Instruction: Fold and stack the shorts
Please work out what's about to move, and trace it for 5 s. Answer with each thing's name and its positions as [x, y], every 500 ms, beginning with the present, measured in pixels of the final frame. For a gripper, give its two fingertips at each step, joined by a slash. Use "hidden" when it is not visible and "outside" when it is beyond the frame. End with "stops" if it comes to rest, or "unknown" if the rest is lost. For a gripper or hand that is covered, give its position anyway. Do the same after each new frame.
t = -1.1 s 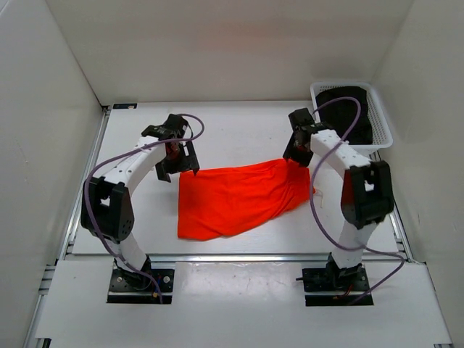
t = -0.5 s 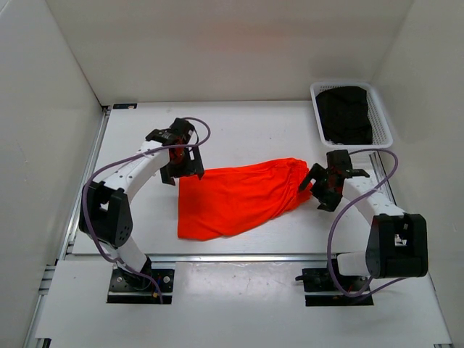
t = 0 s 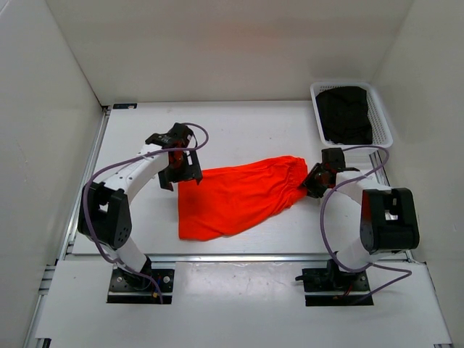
orange shorts: [237, 197] [243, 198] [232, 197] [219, 203] [218, 203] [224, 200] [218, 203] [210, 203] stops
robot's left gripper: [173, 189]/[196, 183] [168, 195]/[189, 187] [182, 205]/[182, 205] [185, 205]/[185, 205] [185, 205]/[185, 205] [186, 202]/[186, 202] [188, 201]/[188, 201] [161, 192]/[180, 179] [189, 171]/[213, 169] [213, 190]/[215, 190] [192, 182]/[193, 182]
robot's right gripper: [299, 188]/[304, 192] [308, 190]/[311, 191] [283, 166]/[287, 166] [220, 181]/[224, 180] [212, 183]/[216, 182] [272, 169]/[276, 169] [230, 173]/[234, 172] [215, 184]/[234, 180] [257, 192]/[269, 193] [260, 189]/[279, 193] [233, 198]/[250, 201]

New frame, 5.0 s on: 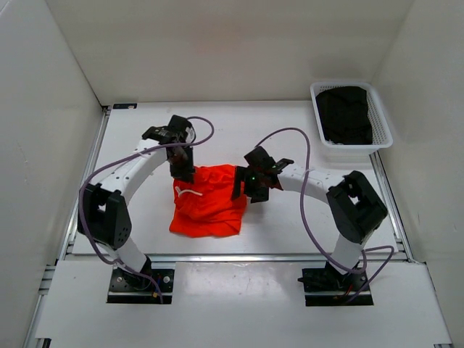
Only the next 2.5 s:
orange shorts: [210, 202] [211, 203] [232, 203] stops
robot's left gripper: [192, 183]/[193, 182] [184, 190]/[184, 190] [196, 189]/[213, 185] [201, 172]/[201, 172] [207, 187]/[207, 187] [197, 154]/[219, 152]
robot's right gripper: [233, 198]/[250, 201] [241, 199]/[241, 199] [258, 197]/[273, 201] [269, 184]/[269, 184] [256, 186]/[256, 186] [264, 149]/[289, 156]

